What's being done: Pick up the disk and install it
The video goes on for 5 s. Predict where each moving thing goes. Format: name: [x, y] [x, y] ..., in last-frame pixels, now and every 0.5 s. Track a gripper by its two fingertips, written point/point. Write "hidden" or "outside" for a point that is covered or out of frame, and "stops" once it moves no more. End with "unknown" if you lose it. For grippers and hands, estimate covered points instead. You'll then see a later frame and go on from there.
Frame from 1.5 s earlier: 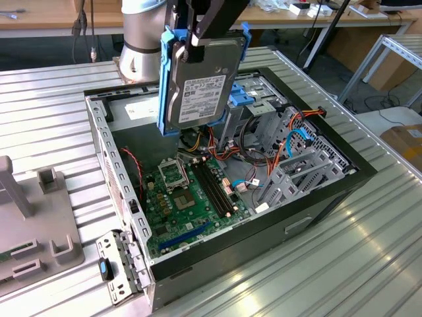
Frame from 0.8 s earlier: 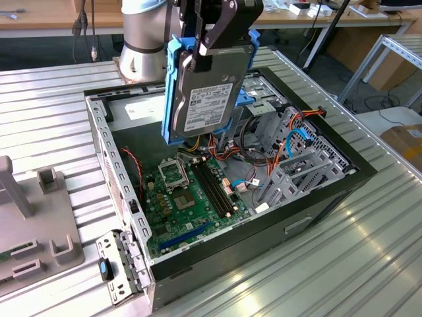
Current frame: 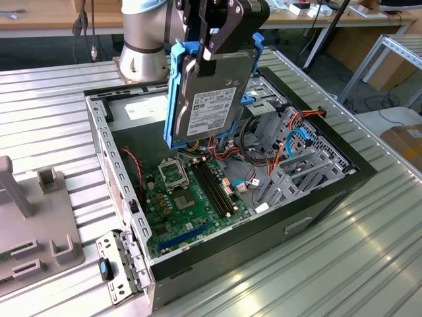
hard disk in blue caddy: [212, 93] [215, 94] [219, 95] [222, 96] [231, 96] [240, 98] [252, 107] [259, 112] [262, 112] [267, 111] [272, 111]
black Robotiq gripper: [201, 66]/[204, 75] [205, 67]/[209, 76] [209, 68]/[213, 77] [212, 69]/[217, 79] [222, 69]/[227, 78] [232, 71]/[238, 80] [247, 82]/[254, 91] [256, 89]/[264, 98] [259, 88]/[267, 97] [265, 87]/[273, 96] [271, 87]/[279, 96]

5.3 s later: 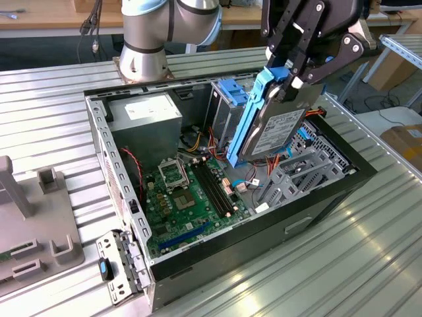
hard disk in blue caddy: [278, 116] [288, 119] [307, 118] [317, 118] [321, 119] [326, 120] [325, 122] [324, 125] [323, 128] stops
black Robotiq gripper: [278, 92]/[286, 101] [290, 96]/[299, 105] [313, 95]/[323, 103] [326, 95]/[336, 103] [331, 96]/[341, 104] [336, 96]/[347, 104] [335, 100]/[345, 108] [333, 103]/[344, 111] [332, 107]/[342, 115] stops

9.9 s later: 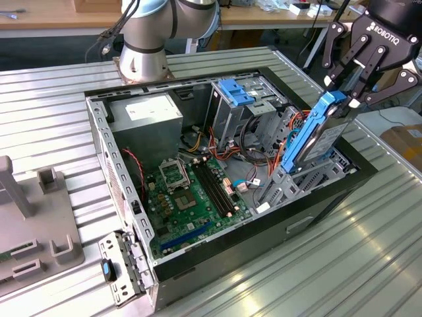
hard disk in blue caddy: [322, 130] [322, 133] [321, 136] [321, 138] [320, 141] [318, 144] [313, 151] [311, 155] [309, 157] [307, 159] [306, 162]
black Robotiq gripper: [331, 110]/[342, 118] [331, 113]/[341, 122] [330, 116]/[341, 125] [330, 119]/[340, 127] [329, 121]/[340, 130] [328, 125]/[338, 134] [323, 133]/[333, 142] [319, 138]/[329, 147] [317, 140]/[327, 150] [316, 139]/[328, 151] [315, 137]/[329, 152]

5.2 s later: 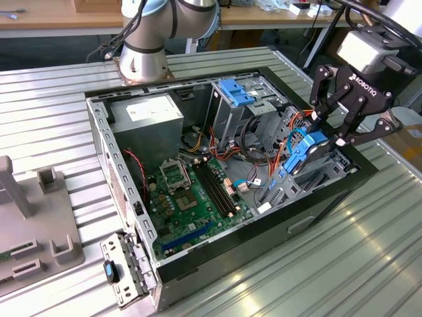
hard disk in blue caddy: [305, 162] [305, 163] [305, 163] [305, 163] [305, 165] [305, 165] [314, 154] [327, 136] [333, 129] [342, 116] [344, 115]
black Robotiq gripper: [315, 137]/[329, 152] [311, 137]/[327, 156] [310, 137]/[326, 158] [309, 138]/[325, 159] [310, 139]/[324, 158] [310, 139]/[324, 158] [321, 129]/[335, 144] [337, 110]/[352, 124] [343, 101]/[359, 115] [354, 85]/[372, 99] [357, 84]/[375, 98]

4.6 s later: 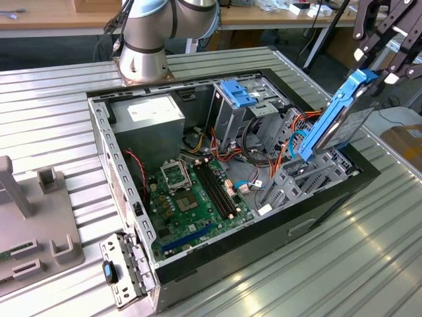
hard disk in blue caddy: [344, 114] [344, 115] [345, 117] [345, 119] [343, 123] [339, 129] [334, 134] [331, 136] stops
black Robotiq gripper: [357, 82]/[375, 96] [357, 84]/[375, 98] [358, 86]/[376, 100] [359, 88]/[376, 103] [356, 93]/[373, 108] [351, 100]/[368, 115] [346, 106]/[362, 121] [342, 110]/[357, 125] stops

